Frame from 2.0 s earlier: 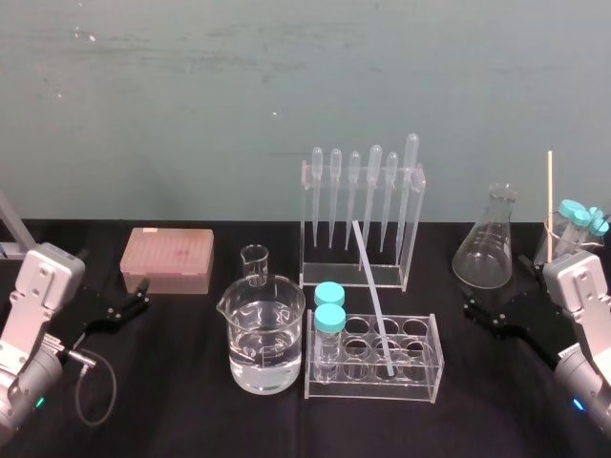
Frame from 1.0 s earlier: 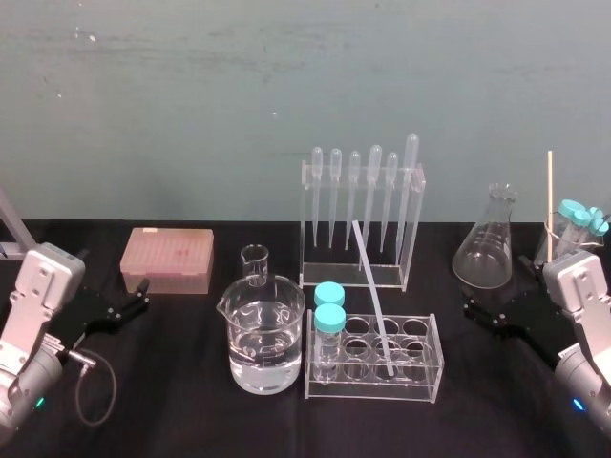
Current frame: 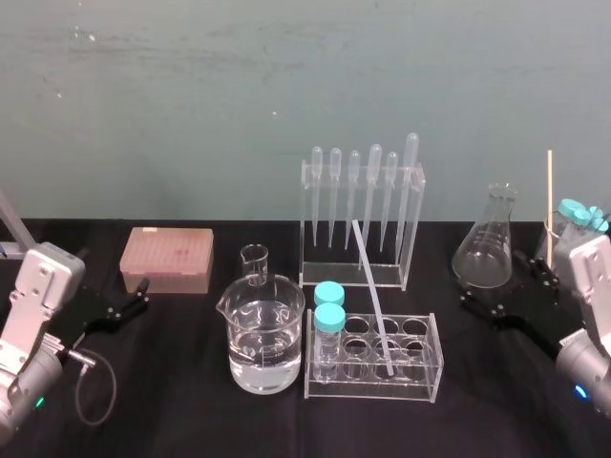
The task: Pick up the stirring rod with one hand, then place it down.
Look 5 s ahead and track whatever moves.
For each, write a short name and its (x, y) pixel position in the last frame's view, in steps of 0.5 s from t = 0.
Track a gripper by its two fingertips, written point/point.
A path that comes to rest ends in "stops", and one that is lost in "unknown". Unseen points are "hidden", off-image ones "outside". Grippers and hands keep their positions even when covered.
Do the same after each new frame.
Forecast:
translucent white stirring rod: (373, 298) (373, 298) (373, 298) (373, 298) (373, 298) (373, 298) (372, 298) (368, 271) (397, 205) (416, 161) (418, 168)
robot's right gripper: (458, 279)/(509, 254) (389, 256)/(429, 237) (338, 259)/(375, 240) (325, 260)/(362, 241) (330, 257)/(357, 242) (340, 252)/(351, 247) (346, 251)/(349, 249) (345, 226)/(348, 224) (387, 166)/(391, 162) (409, 109)/(414, 106) (410, 116)/(414, 113)

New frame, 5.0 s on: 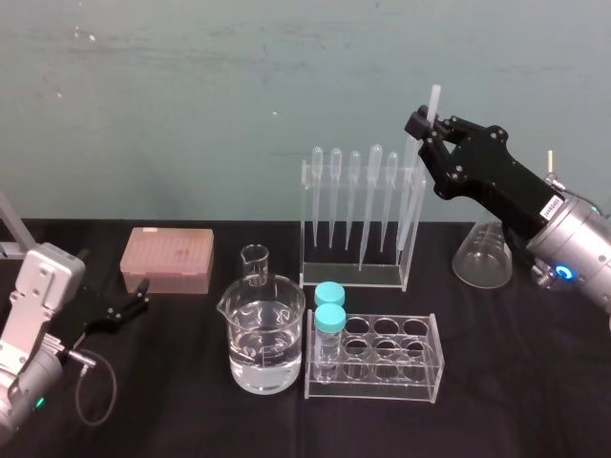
translucent white stirring rod: (418, 168) (414, 169) (411, 170) (408, 173) (406, 178) (406, 182) (398, 234) (394, 259) (386, 267) (386, 281) (385, 290)
robot's right gripper: (410, 116)/(414, 113) (406, 117)/(410, 114) (403, 117)/(407, 114) (400, 121)/(403, 118) (398, 128)/(401, 125) (397, 132)/(400, 129) (386, 186)/(389, 183) (379, 216)/(382, 213) (370, 223)/(373, 219) (369, 238)/(372, 235) (365, 252)/(369, 249)

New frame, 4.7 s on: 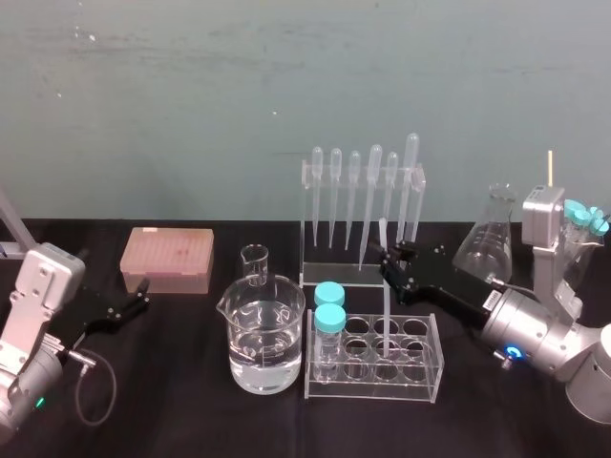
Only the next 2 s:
translucent white stirring rod: (386, 287) (384, 293) (375, 296) (368, 300) (368, 301)
robot's right gripper: (368, 244)/(371, 241) (365, 253)/(368, 250) (360, 254)/(370, 246) (350, 261)/(376, 237) (413, 235)/(458, 217)

